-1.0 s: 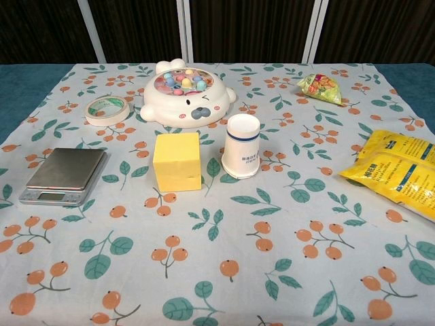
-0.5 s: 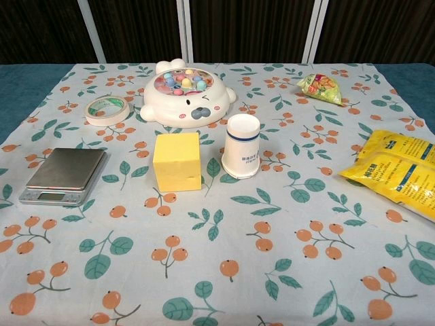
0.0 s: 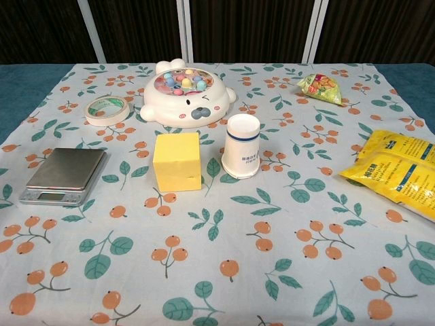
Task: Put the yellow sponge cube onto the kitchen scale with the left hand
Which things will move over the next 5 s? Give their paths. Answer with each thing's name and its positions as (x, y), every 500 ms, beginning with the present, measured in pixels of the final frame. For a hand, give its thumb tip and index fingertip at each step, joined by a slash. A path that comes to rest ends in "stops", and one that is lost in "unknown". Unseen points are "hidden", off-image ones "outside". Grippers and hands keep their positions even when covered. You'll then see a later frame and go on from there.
yellow sponge cube: (177, 162) (177, 162) (177, 162) (177, 162) (177, 162) (175, 141) (99, 123) (23, 140) (43, 143) (51, 151) (53, 153)
left robot hand: outside (0, 122)/(12, 50) (92, 173)/(135, 103) (152, 178)/(185, 107) (168, 182)/(200, 117) (167, 158)/(195, 108) (88, 139)/(122, 92) (11, 157)/(51, 111) (29, 160)/(68, 113) (37, 168)/(77, 121) (24, 161)/(72, 96)

